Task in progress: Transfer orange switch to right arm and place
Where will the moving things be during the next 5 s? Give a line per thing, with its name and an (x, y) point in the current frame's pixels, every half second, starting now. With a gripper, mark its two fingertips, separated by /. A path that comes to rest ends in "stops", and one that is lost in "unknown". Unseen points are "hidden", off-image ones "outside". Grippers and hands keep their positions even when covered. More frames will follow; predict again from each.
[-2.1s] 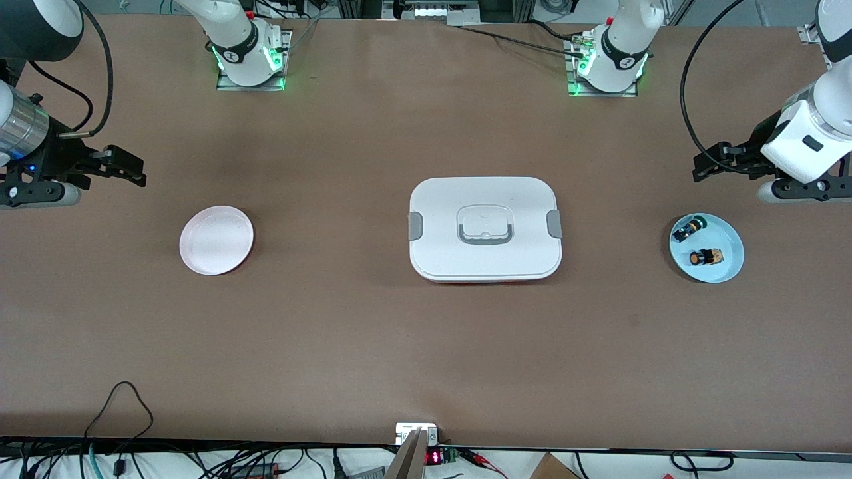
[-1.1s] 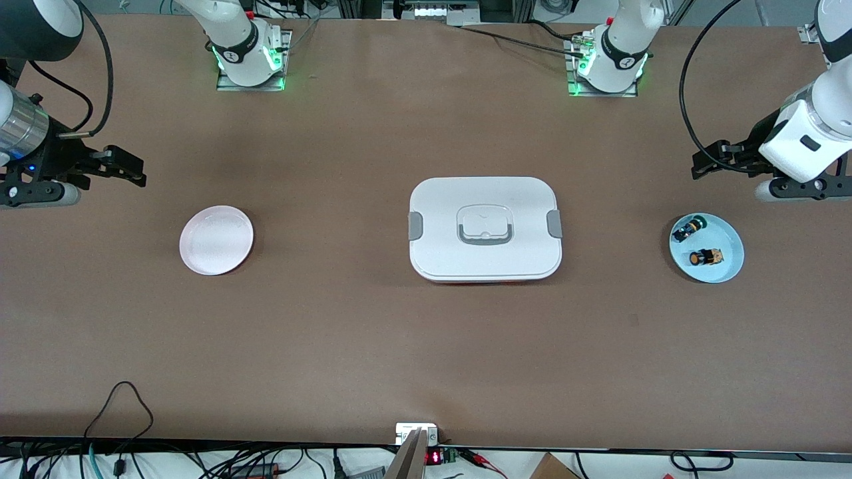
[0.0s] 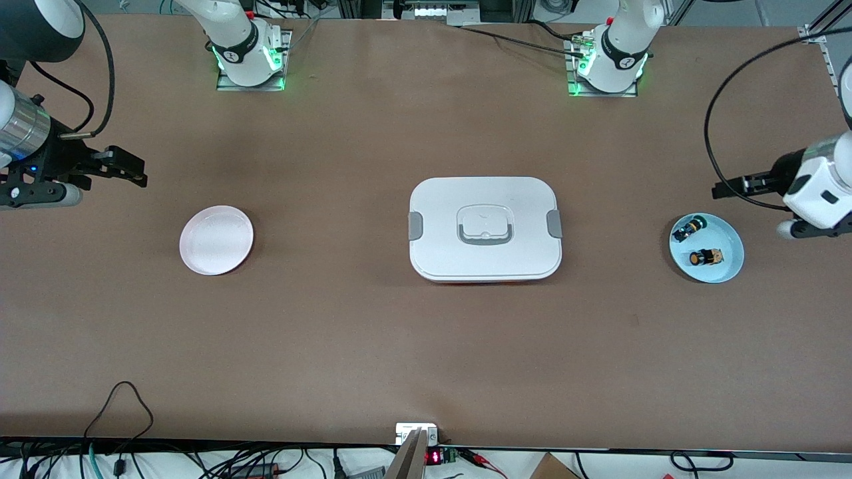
orange and black switch: (707, 257) (707, 257) (707, 257) (707, 257) (707, 257) (707, 257) (707, 257) (713, 247) (716, 237) (680, 224) (625, 212)
robot's left gripper: (714, 194)/(760, 188) (726, 238)/(765, 233) (704, 260)/(739, 257) (694, 264)/(728, 261) (693, 261)/(726, 259) (691, 260)/(724, 257) (690, 259)/(715, 257) (691, 254)/(716, 253) (708, 237)/(734, 239) (667, 218)/(685, 225) (614, 198)/(617, 221)
robot's right gripper: (91, 185)/(143, 183) (92, 185)/(143, 183) (92, 186)/(143, 183) (92, 186)/(144, 184) (94, 188)/(145, 185) (96, 188)/(147, 186) (97, 188)/(148, 186) (136, 189)/(182, 181) (190, 194)/(224, 184) (246, 193)/(264, 182) (293, 194)/(287, 190)

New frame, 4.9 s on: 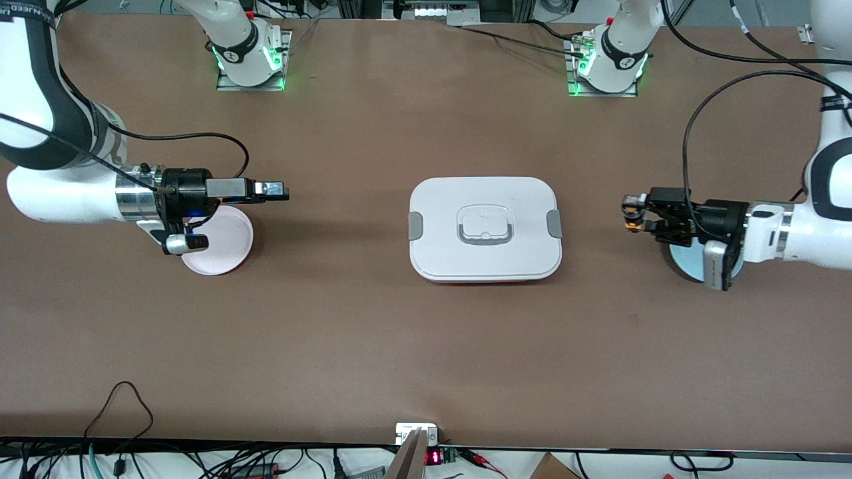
orange and black switch: (634, 213) (551, 204) (469, 195) (415, 189) (403, 187) stops
robot's left gripper: (621, 201)/(626, 222) (538, 181)/(531, 216) (458, 177)/(450, 217) (403, 167)/(399, 208) (396, 167)/(393, 208) (388, 165)/(386, 206) (388, 165)/(386, 206) (388, 165)/(386, 206) (388, 165)/(386, 206) (388, 165)/(386, 206) (392, 159)/(389, 212)
robot's right gripper: (291, 194)/(286, 190) (317, 190)/(309, 189) (330, 184)/(325, 190) (365, 179)/(361, 189) (376, 176)/(371, 189) (381, 180)/(375, 195) (388, 187)/(382, 205) (397, 187)/(392, 204) (402, 184)/(399, 200) (406, 190)/(404, 197) (408, 188)/(406, 194)

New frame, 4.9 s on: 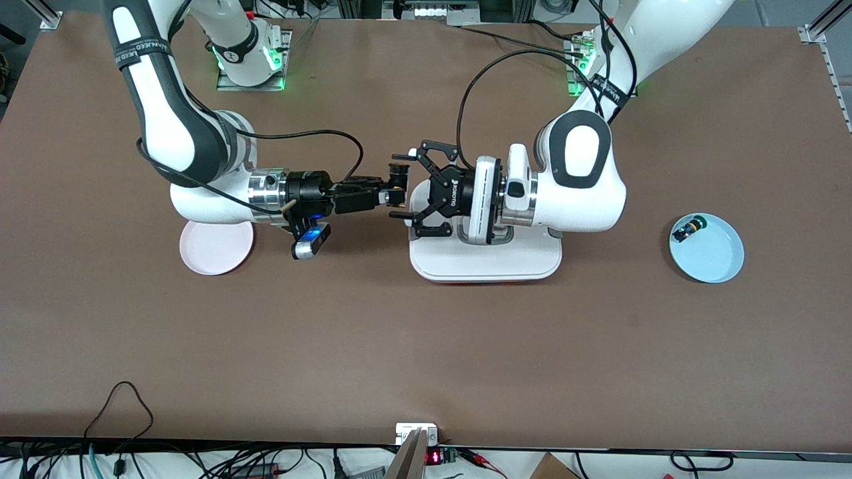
orange and black switch: (397, 186) (394, 186) (363, 190) (335, 184) (302, 178) (260, 195) (219, 211) (216, 222) (216, 231) (216, 239) (216, 239)
robot's left gripper: (392, 160)/(389, 211) (393, 154)/(390, 208) (421, 142)/(415, 197) (479, 127)/(482, 173) (534, 138)/(560, 170) (603, 178)/(647, 198) (678, 211)/(731, 217) (688, 171)/(743, 176) stops
robot's right gripper: (408, 189)/(406, 195) (406, 190)/(404, 196) (375, 195)/(371, 200) (344, 188)/(345, 190) (306, 186)/(313, 179) (254, 211)/(263, 198) (220, 241)/(227, 224) (207, 251)/(210, 235) (212, 246)/(214, 231) (215, 248)/(218, 234) (216, 252)/(219, 232)

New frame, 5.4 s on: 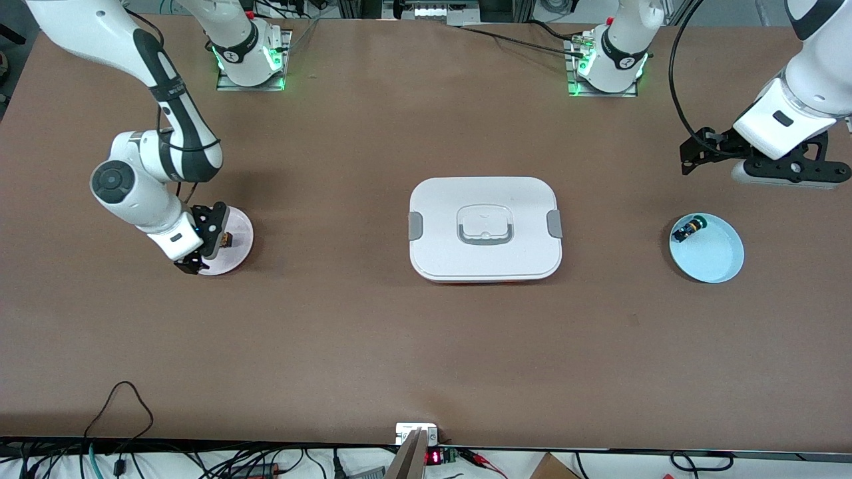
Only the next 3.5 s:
robot's right gripper: (204, 267)/(214, 234) (189, 273)/(212, 241) (182, 262)/(217, 237) (187, 219)/(228, 207) (113, 195)/(163, 192) (76, 186)/(128, 186) (84, 181)/(136, 181) (75, 173)/(129, 173)

